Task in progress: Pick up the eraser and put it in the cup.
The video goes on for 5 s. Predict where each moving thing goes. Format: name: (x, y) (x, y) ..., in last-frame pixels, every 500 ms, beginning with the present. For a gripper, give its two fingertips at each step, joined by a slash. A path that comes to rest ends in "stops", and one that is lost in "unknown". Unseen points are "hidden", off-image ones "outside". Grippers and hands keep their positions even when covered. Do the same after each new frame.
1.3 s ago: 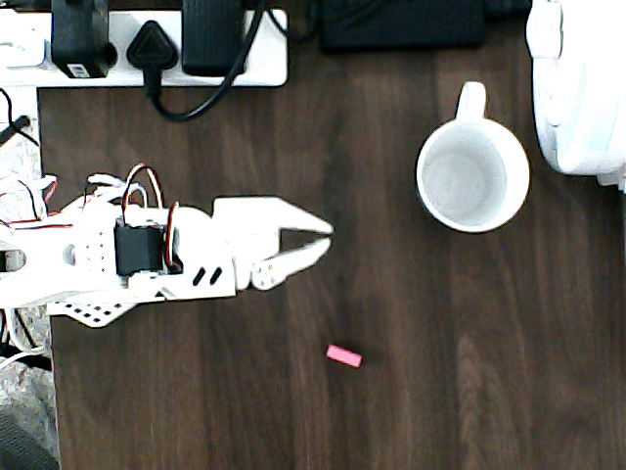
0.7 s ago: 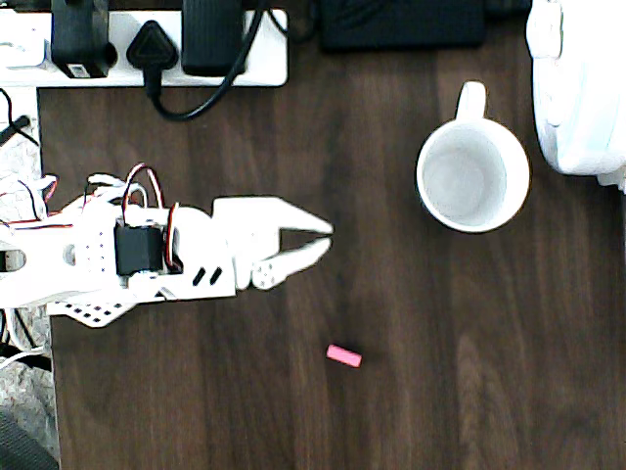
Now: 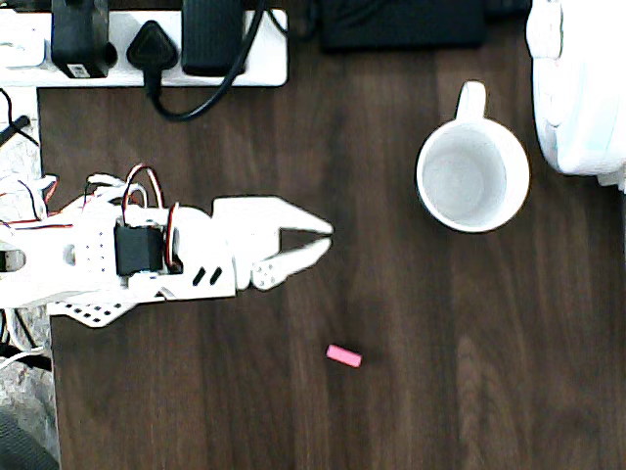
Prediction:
pink eraser: (344, 355) (344, 355) (344, 355) (344, 355) (344, 355) (348, 349) (433, 275) (511, 155) (490, 163) (471, 172) (461, 179)
white robot gripper: (332, 230)/(330, 241) (332, 230)/(330, 241) (343, 300)/(333, 327) (355, 346)/(339, 383) (355, 351)/(342, 378) (346, 342)/(341, 354) (431, 261)/(427, 283) (508, 144)/(507, 171) (480, 148)/(482, 189) (458, 150)/(460, 194) (437, 171)/(435, 184)

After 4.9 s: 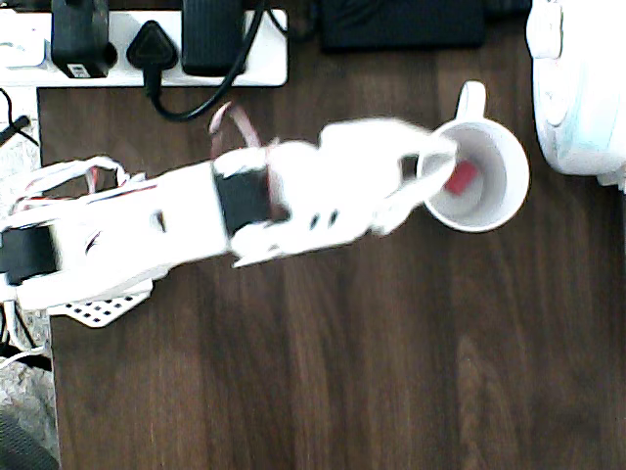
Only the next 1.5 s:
white robot gripper: (457, 147)/(455, 161) (368, 244)/(365, 256) (331, 250)/(328, 263) (331, 245)/(329, 257)

